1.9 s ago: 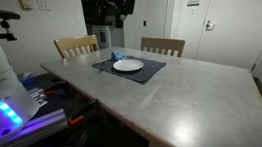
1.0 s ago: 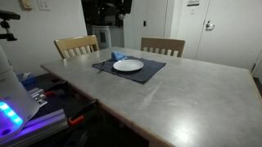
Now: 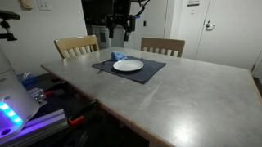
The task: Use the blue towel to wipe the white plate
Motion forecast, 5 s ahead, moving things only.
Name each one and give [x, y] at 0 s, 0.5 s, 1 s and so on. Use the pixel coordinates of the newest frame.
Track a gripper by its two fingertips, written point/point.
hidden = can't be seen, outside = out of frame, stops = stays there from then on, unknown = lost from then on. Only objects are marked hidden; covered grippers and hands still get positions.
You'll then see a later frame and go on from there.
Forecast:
gripper: [127, 41]/[112, 38] [128, 40]/[114, 38] [131, 37]/[119, 36] [130, 37]/[119, 36] [127, 39]/[116, 38] [126, 40]/[116, 38] [124, 42]/[114, 40] [120, 46]/[109, 44] [118, 50]/[107, 49] [118, 52]/[107, 52] [118, 53]/[108, 53]

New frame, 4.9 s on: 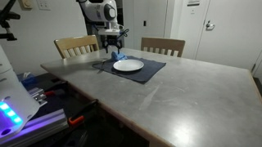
blue towel: [119, 56] [119, 56] [119, 56] [119, 56] [119, 56] [118, 56] [119, 56] [119, 56] [122, 54] [125, 53] [126, 52]
gripper: [118, 53]/[107, 53] [119, 53]/[108, 53] [119, 53]/[108, 52] [119, 53]/[108, 53] [120, 57]/[109, 57] [117, 59]/[111, 59] [116, 59]/[114, 59] [116, 57]/[115, 57] [119, 54]/[118, 54] [123, 53]/[122, 53] [123, 51]/[122, 51]

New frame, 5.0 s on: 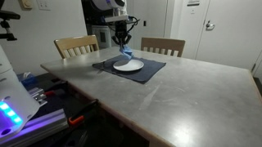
blue towel: [126, 52] [123, 55] [120, 60] [121, 61] [121, 63] [123, 64] [127, 63] [132, 62] [135, 62] [133, 63] [131, 65]
gripper: [123, 51]/[122, 51] [119, 53]/[118, 53] [115, 58]/[114, 58] [115, 60]/[114, 60] [115, 65]/[114, 65] [117, 65]/[115, 65] [120, 63]/[119, 63] [126, 64]/[125, 64] [131, 65]/[130, 65] [134, 66]/[133, 66] [129, 67]/[127, 67]

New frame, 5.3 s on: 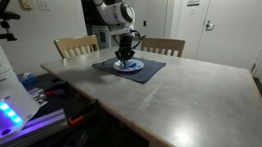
blue towel: [129, 65] [123, 65] [123, 64] [130, 62] [132, 62] [133, 63] [132, 63] [124, 62] [118, 62] [121, 62] [128, 62]
gripper: [125, 67]/[123, 67] [117, 65]/[115, 65] [117, 64]/[115, 64] [123, 63]/[122, 62] [127, 62]/[126, 62] [132, 65]/[131, 65] [126, 63]/[125, 63] [118, 59]/[117, 59] [111, 60]/[110, 60] [115, 62]/[114, 62] [122, 63]/[121, 62]

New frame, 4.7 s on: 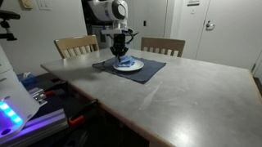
blue towel: [125, 62] [131, 62] [134, 64] [130, 64] [125, 64] [124, 63] [126, 62] [127, 58] [123, 53] [120, 55] [118, 57]
gripper: [119, 62]/[118, 62] [125, 63]/[124, 63] [128, 66]/[127, 66] [126, 68]/[125, 68] [117, 65]/[116, 65] [116, 64]/[115, 64] [120, 64]/[119, 64] [122, 57]/[120, 57] [117, 53]/[116, 53] [113, 60]/[112, 59] [117, 58]/[113, 57]

